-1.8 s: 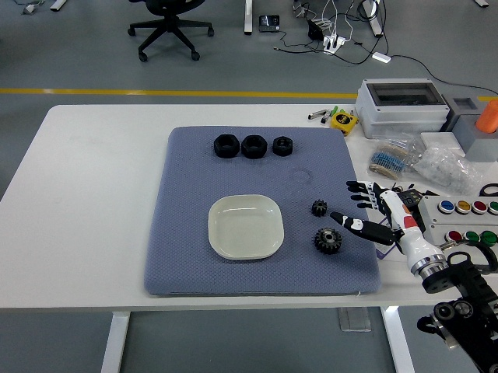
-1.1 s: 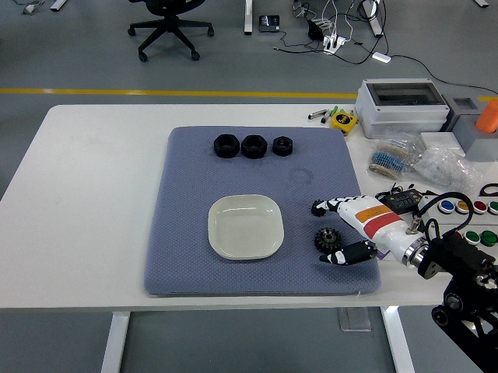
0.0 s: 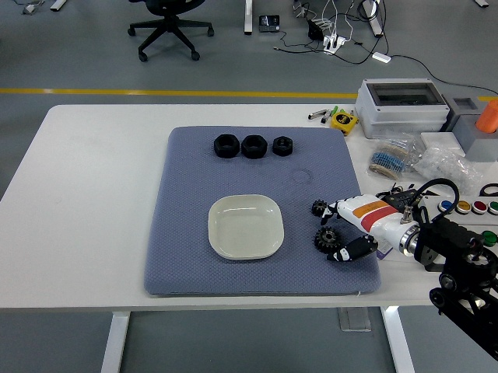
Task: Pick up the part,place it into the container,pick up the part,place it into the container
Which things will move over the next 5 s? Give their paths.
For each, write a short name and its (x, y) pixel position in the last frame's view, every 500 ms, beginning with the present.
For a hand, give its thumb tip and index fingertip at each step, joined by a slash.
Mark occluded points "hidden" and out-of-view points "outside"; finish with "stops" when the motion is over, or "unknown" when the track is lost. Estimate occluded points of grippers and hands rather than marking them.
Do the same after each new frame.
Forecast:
large black gear: (328, 241) (328, 241) (327, 240) (326, 238) (322, 232) (298, 221) (259, 215) (239, 228) (229, 238) stops
white and black robot hand: (328, 257)/(322, 224) (327, 259)/(325, 227) (324, 256)/(325, 226) (319, 251)/(324, 225) (313, 246)/(320, 220) (290, 237)/(296, 209) (253, 232)/(256, 203) (240, 234)/(232, 205) (239, 222)/(227, 179) (282, 212)/(279, 180) (314, 219)/(314, 192)

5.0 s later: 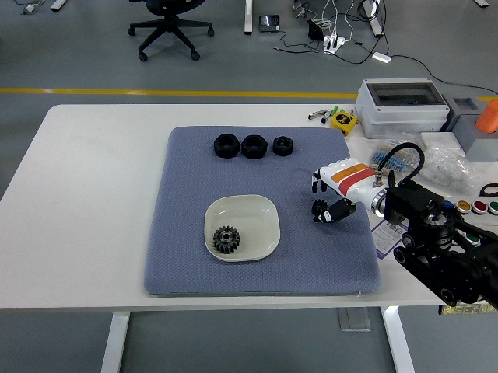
small black gear: (319, 208) (319, 208) (319, 208) (319, 209) (319, 210) (320, 214) (318, 212) (300, 197) (271, 209) (250, 220) (244, 227)
white and black robot hand: (314, 219)/(314, 192) (314, 218)/(317, 195) (314, 217)/(319, 199) (313, 216)/(317, 201) (312, 218)/(317, 202) (313, 221)/(318, 205) (310, 220)/(316, 204) (291, 205)/(297, 189) (263, 219)/(267, 200) (247, 231)/(248, 206) (261, 222)/(264, 191)

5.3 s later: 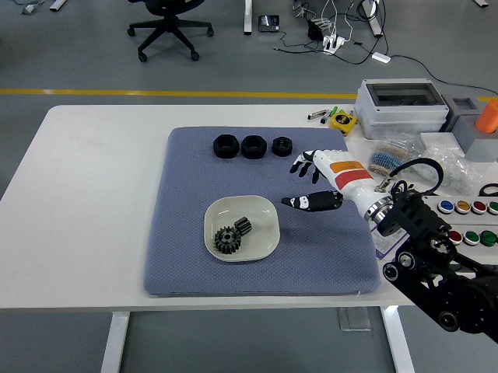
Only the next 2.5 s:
white and black robot hand: (282, 200)/(291, 172) (347, 181)/(339, 153) (390, 180)/(369, 149) (408, 178)/(385, 147) stops

